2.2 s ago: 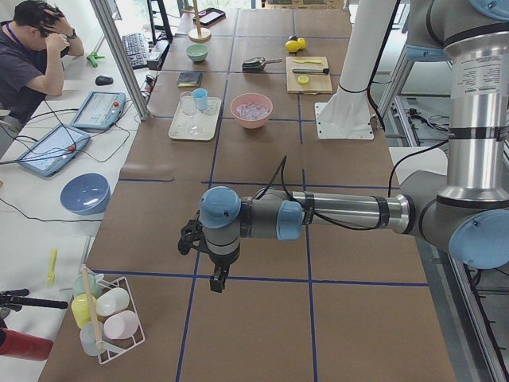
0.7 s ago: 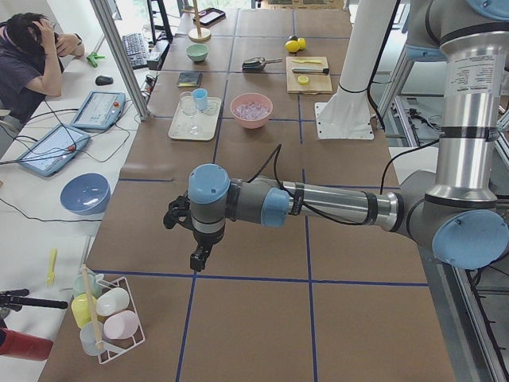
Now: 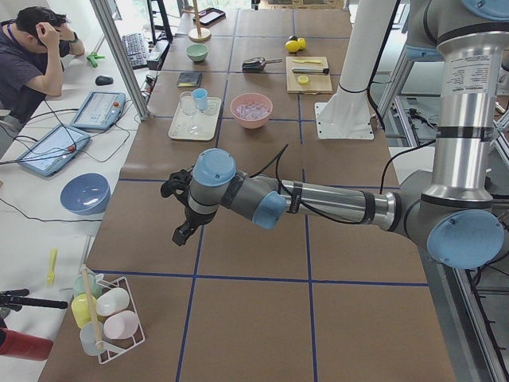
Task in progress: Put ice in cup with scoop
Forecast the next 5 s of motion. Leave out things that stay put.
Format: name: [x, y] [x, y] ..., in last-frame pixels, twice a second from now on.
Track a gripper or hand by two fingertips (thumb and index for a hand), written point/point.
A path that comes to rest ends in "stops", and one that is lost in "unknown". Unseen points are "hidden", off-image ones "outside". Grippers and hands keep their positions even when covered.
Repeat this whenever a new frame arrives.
hand on the left: [41, 31]/[41, 23] [46, 32]/[47, 25] [49, 33]/[53, 26] [42, 31]/[44, 20] [36, 30]/[37, 17] [40, 31]/[39, 21] [44, 33]/[41, 25] [40, 31]/[39, 23] [33, 29]/[36, 19] stops
hand on the right: [57, 31]/[52, 25] [57, 26]/[52, 19] [57, 22]/[53, 13] [60, 25]/[54, 15] [61, 28]/[56, 18] [62, 30]/[58, 22] [63, 33]/[59, 27] [63, 38]/[60, 32] [63, 43]/[61, 36] [59, 31]/[55, 24] [55, 18]/[49, 11]
robot's left gripper: [183, 244]/[203, 223] [184, 213]/[208, 201] [213, 179]/[236, 174] [232, 153]/[253, 152] [239, 138]/[258, 137] [247, 131]/[265, 130] [242, 130]/[260, 130] stops
robot's right gripper: [260, 15]/[257, 9] [255, 21]/[253, 16] [250, 31]/[248, 25] [247, 43]/[245, 37] [249, 54]/[249, 47] [259, 52]/[259, 46] [265, 50]/[265, 43] [267, 51]/[267, 44] [273, 58]/[274, 51] [278, 65]/[279, 58] [280, 70]/[281, 63]

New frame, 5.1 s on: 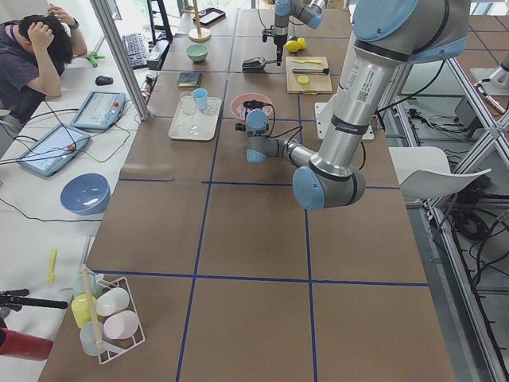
metal scoop: [257, 64] [257, 63] [256, 63] [254, 64] [255, 58] [257, 62] [259, 68] [261, 74] [261, 80] [260, 85] [257, 90]
hand on the left: [32, 29]/[35, 22] [27, 31]/[30, 23] [25, 31]/[28, 23] [26, 31]/[29, 23] [41, 37]/[43, 30] [42, 35]/[44, 27] [41, 33]/[43, 23] [38, 31]/[41, 19] [30, 29]/[31, 19] [29, 34]/[28, 26] [36, 40]/[35, 33]
hand on the right: [54, 17]/[48, 10] [58, 47]/[56, 50] [62, 53]/[61, 55] [68, 44]/[64, 38] [70, 40]/[67, 32] [64, 33]/[60, 25] [57, 26]/[52, 18] [51, 19]/[45, 11] [47, 15]/[40, 7] [48, 15]/[41, 7] [55, 21]/[49, 13]
robot's right gripper: [280, 70]/[281, 64] [281, 68]/[281, 66] [278, 64]/[277, 62] [273, 60]/[270, 58] [272, 51]/[269, 49] [279, 45]/[275, 43] [279, 46]/[276, 45] [278, 52]/[275, 50] [278, 57]/[274, 55] [279, 61]/[275, 59] [275, 68]/[271, 66]

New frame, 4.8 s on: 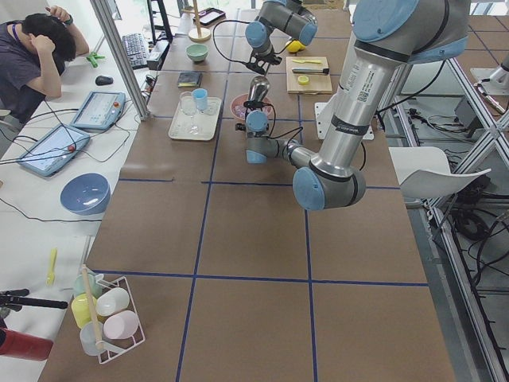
metal scoop: [258, 88] [256, 93] [254, 97] [254, 98] [255, 98] [255, 96] [251, 89] [245, 81] [232, 69] [226, 70] [220, 70]
hand on the left: [33, 41]/[31, 34] [41, 38]/[40, 30] [49, 36]/[48, 26] [59, 39]/[60, 31] [71, 47]/[77, 44] [73, 50]/[81, 48] [58, 41]/[61, 35] [41, 33]/[40, 24] [17, 33]/[15, 24] [26, 33]/[25, 24] [35, 33]/[36, 23]
hand on the right: [52, 17]/[45, 10] [60, 26]/[55, 18] [65, 31]/[59, 22] [63, 33]/[58, 24] [59, 35]/[55, 26] [56, 34]/[52, 26] [57, 28]/[52, 19] [56, 21]/[51, 12] [48, 11]/[42, 4] [52, 17]/[47, 10] [56, 23]/[53, 15]
robot's right gripper: [277, 65]/[273, 63] [272, 71]/[269, 70] [270, 78]/[267, 76] [270, 87]/[267, 85] [270, 90]/[267, 88] [271, 89]/[268, 87] [271, 84]/[268, 82] [268, 76]/[265, 74] [261, 69]/[259, 67] [255, 66]/[253, 64] [246, 69]/[244, 66]

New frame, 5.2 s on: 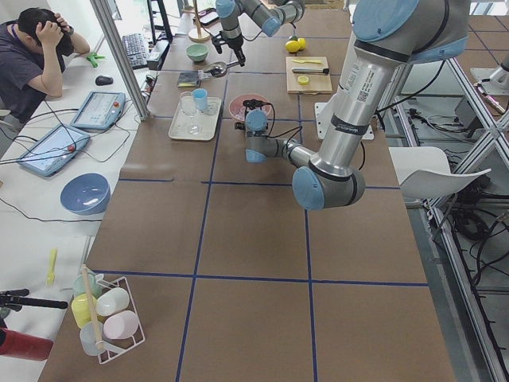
metal scoop: [217, 70] [216, 69] [215, 68] [214, 67] [212, 66] [211, 66] [212, 65] [213, 63] [211, 62] [210, 60] [223, 49]
hand on the left: [38, 33]/[40, 23] [37, 31]/[39, 21] [36, 30]/[37, 18] [38, 29]/[41, 18] [51, 33]/[56, 22] [64, 36]/[71, 25] [64, 37]/[69, 27] [60, 37]/[63, 27] [41, 36]/[41, 28] [5, 36]/[1, 28] [4, 38]/[2, 29]
hand on the right: [58, 25]/[55, 17] [59, 22]/[56, 12] [60, 19]/[57, 6] [61, 17]/[58, 3] [65, 21]/[61, 8] [68, 25]/[63, 13] [70, 27]/[66, 16] [71, 29]/[69, 18] [62, 24]/[59, 16] [40, 16]/[34, 10] [49, 33]/[47, 26]
robot's right gripper: [245, 68]/[243, 65] [242, 61]/[240, 58] [239, 56]/[236, 53] [237, 51]/[234, 49] [234, 48]/[231, 46] [232, 46]/[229, 44] [231, 44]/[228, 42] [230, 37]/[226, 36] [229, 38]/[226, 37] [229, 44]/[225, 42] [239, 50]/[236, 48]

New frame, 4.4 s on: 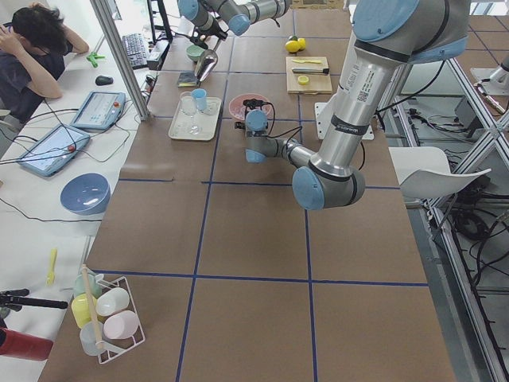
metal scoop: [207, 63] [220, 52] [233, 41] [244, 36] [251, 37] [255, 46] [258, 56] [260, 62] stops
hand on the left: [5, 35]/[1, 27] [4, 38]/[1, 29] [4, 40]/[2, 31] [5, 40]/[3, 31] [8, 38]/[5, 30] [9, 39]/[4, 32] [9, 40]/[4, 35] stops
hand on the right: [38, 12]/[31, 6] [47, 29]/[44, 22] [56, 46]/[56, 37] [61, 59]/[60, 55] [62, 68]/[55, 74] stops
robot's right gripper: [228, 42]/[225, 40] [235, 49]/[233, 46] [252, 48]/[251, 45] [273, 38]/[272, 35] [278, 42]/[278, 40] [280, 58]/[280, 57] [284, 65]/[283, 63] [285, 67]/[284, 65] [286, 69]/[286, 67] [284, 69]/[283, 64] [274, 60]/[273, 52]

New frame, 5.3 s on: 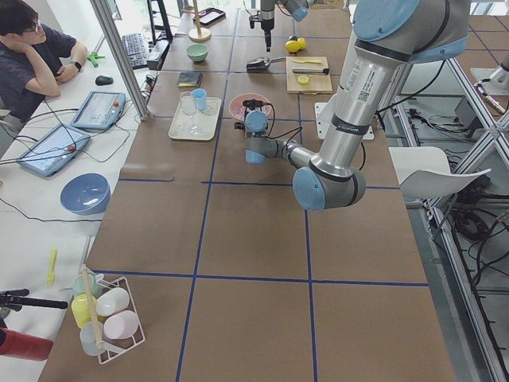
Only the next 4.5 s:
robot's left gripper: [239, 127]/[257, 128] [232, 134]/[250, 134] [211, 148]/[231, 146] [178, 175]/[200, 170] [153, 207]/[175, 192] [174, 255]/[189, 231] [199, 280]/[209, 251] [200, 283]/[209, 254] [203, 287]/[210, 257] [201, 281]/[209, 252]
robot's right gripper: [265, 47]/[263, 39] [261, 21]/[258, 14] [264, 12]/[262, 6] stops

